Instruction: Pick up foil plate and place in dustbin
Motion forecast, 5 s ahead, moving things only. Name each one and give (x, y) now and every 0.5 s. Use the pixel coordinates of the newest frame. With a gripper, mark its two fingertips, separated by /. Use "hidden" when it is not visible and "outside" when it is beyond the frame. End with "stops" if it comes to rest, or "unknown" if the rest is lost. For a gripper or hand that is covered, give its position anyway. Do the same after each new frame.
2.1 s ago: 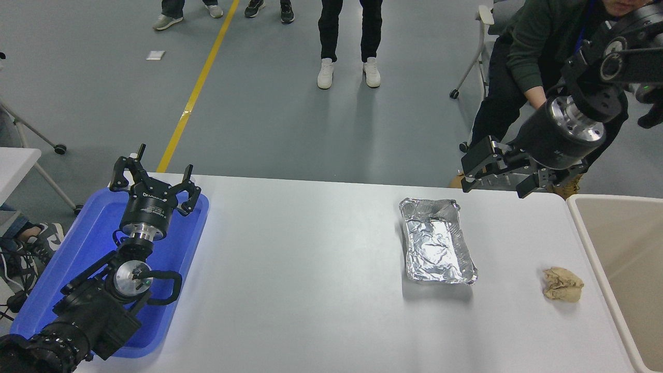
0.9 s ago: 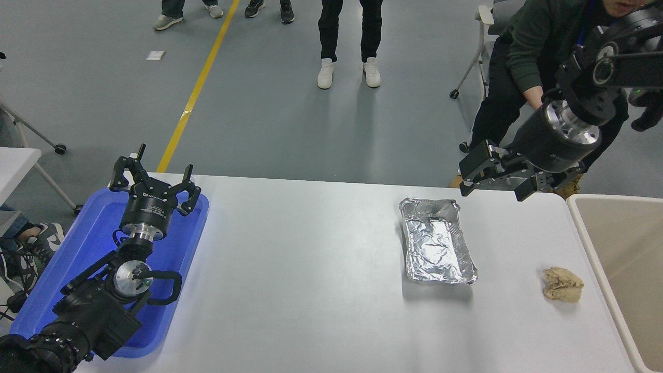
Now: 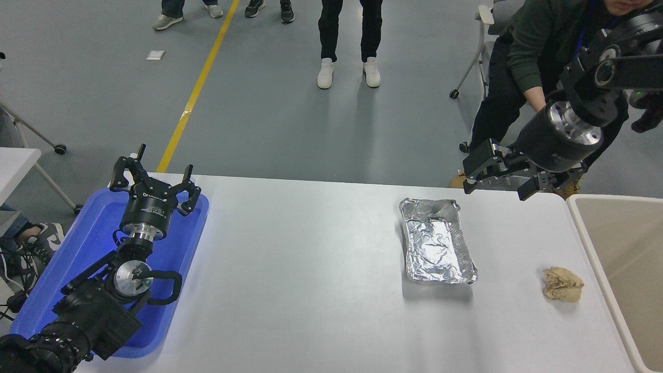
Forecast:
aluminium foil tray: (436, 241) (436, 241) (436, 241) (436, 241) (436, 241) (436, 241) (436, 241) (436, 241) (431, 241) (428, 235) (445, 200)
robot's right gripper: (471, 190)/(522, 196) (474, 186)/(525, 192) (475, 191)/(524, 197) (472, 183)/(519, 188) (451, 197)/(493, 199) (443, 211)/(481, 212) (444, 229)/(481, 230) (450, 243)/(476, 244) (457, 250)/(457, 250) (451, 246)/(451, 246) (473, 208)/(473, 208)

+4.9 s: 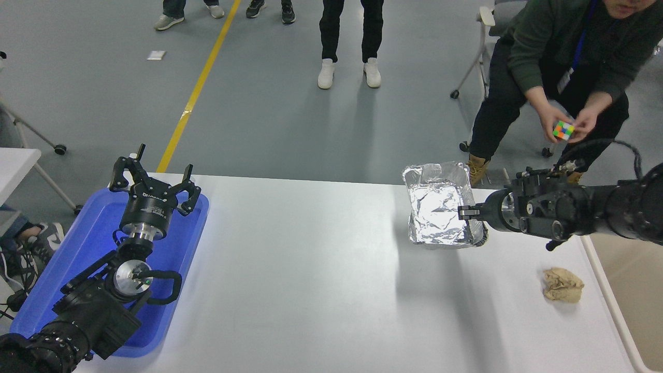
aluminium foil tray: (442, 205) (460, 172) (473, 143) (476, 137) (521, 128) (619, 133) (655, 186) (653, 248) (645, 277) (629, 318) hidden
robot's right gripper: (469, 215)/(469, 215) (491, 179)/(491, 179) (507, 152)/(507, 152) (510, 145)/(510, 145) (551, 144)/(551, 144) (654, 148)/(654, 148) outside outside outside outside outside

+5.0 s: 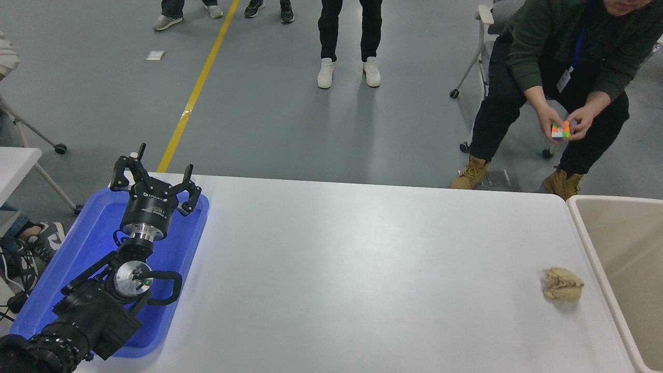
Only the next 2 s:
robot's right gripper: outside (634, 115)/outside (543, 105)/(585, 123) (498, 156)/(548, 160) (498, 195)/(551, 194)

